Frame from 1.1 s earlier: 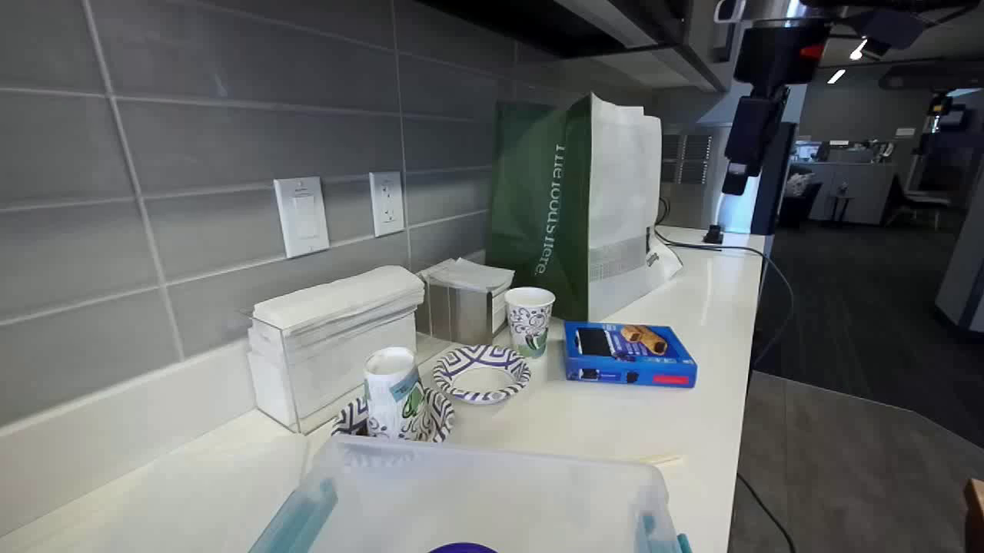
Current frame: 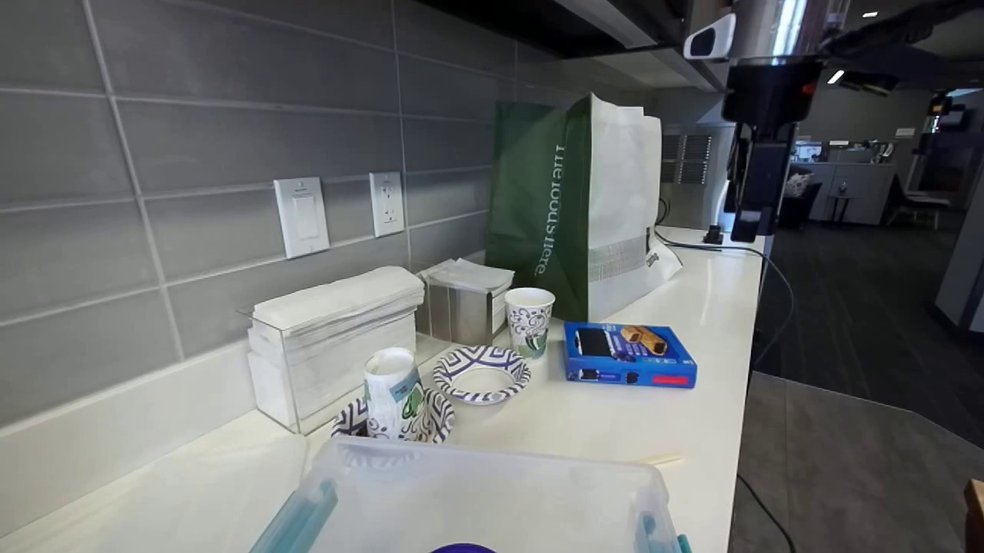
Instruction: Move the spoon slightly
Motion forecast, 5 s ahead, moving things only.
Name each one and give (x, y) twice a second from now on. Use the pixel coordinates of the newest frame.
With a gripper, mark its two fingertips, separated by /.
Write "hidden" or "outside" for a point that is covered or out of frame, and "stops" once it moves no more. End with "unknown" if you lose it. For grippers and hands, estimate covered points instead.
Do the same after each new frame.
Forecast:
cream plastic spoon: (621, 467) (621, 467) (621, 467) (621, 467) (621, 467) (621, 467) (621, 467) (621, 467) (610, 454) (605, 451) (600, 450)
gripper: (733, 212)/(741, 239) (695, 295)/(732, 342) (651, 352)/(697, 407) (646, 349)/(691, 405) (631, 384)/(675, 446) (631, 401)/(674, 464) (634, 410)/(676, 473) (632, 435)/(653, 470) (625, 444)/(630, 453) (620, 445)/(622, 448) (619, 445)/(620, 448)

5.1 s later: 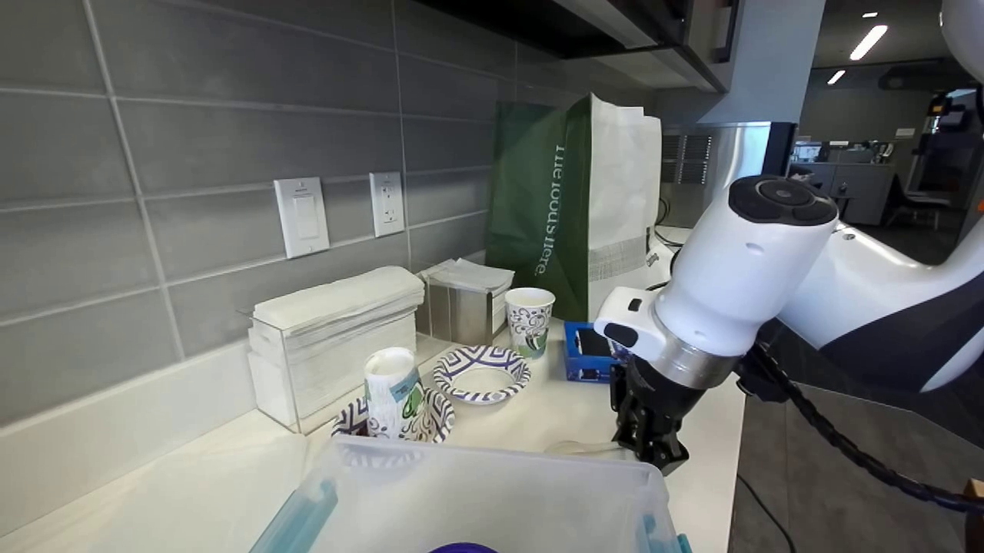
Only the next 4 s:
cream plastic spoon: (600, 450) (588, 446) (577, 443) (568, 439) (560, 441) (554, 452) stops
gripper: (618, 445)/(619, 448) (609, 443)/(610, 445) (600, 443)/(600, 445) (592, 442)/(592, 443) (582, 444)/(582, 446) (584, 481)/(584, 482) (596, 466)/(596, 467) (621, 428)/(629, 451) (660, 365)/(674, 410)

